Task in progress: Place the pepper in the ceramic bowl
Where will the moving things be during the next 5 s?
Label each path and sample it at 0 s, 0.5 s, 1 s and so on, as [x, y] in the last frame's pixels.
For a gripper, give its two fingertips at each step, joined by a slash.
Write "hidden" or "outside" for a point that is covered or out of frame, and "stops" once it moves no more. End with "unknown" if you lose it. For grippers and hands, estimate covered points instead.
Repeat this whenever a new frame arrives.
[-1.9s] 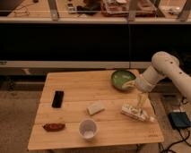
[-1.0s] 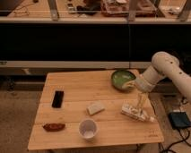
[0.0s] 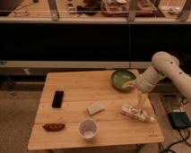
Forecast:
robot's right gripper: [135, 106]/[122, 88] [126, 102]/[114, 84] [104, 100]/[94, 81] [103, 100]/[93, 81] [93, 102]/[86, 81] [71, 116]/[69, 93] [59, 131]/[57, 109] [53, 129]/[52, 108] [55, 128]/[54, 107] [55, 130]/[53, 107] [53, 134]/[53, 112]

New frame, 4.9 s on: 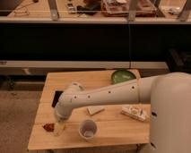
dark red pepper: [54, 127] [54, 127] [54, 127] [53, 126] [52, 125] [52, 122] [70, 115] [87, 109] [106, 107] [119, 116] [119, 109]
robot's right gripper: [54, 133]/[54, 111] [49, 139]/[48, 117] [48, 138]/[46, 117] [49, 133]/[48, 120] [48, 127]/[48, 126] [48, 122]/[48, 121] [64, 106]/[64, 105] [84, 108]/[84, 106] [104, 107]/[105, 105] [118, 114]/[118, 113] [118, 114]/[118, 113]

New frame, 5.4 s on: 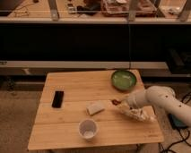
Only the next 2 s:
dark red pepper: [120, 103] [119, 86] [119, 76] [122, 75] [124, 76]
robot's right gripper: [119, 102]/[119, 101] [119, 81]/[120, 80] [117, 76]/[118, 75] [119, 76]/[122, 71] [118, 81]/[126, 69]

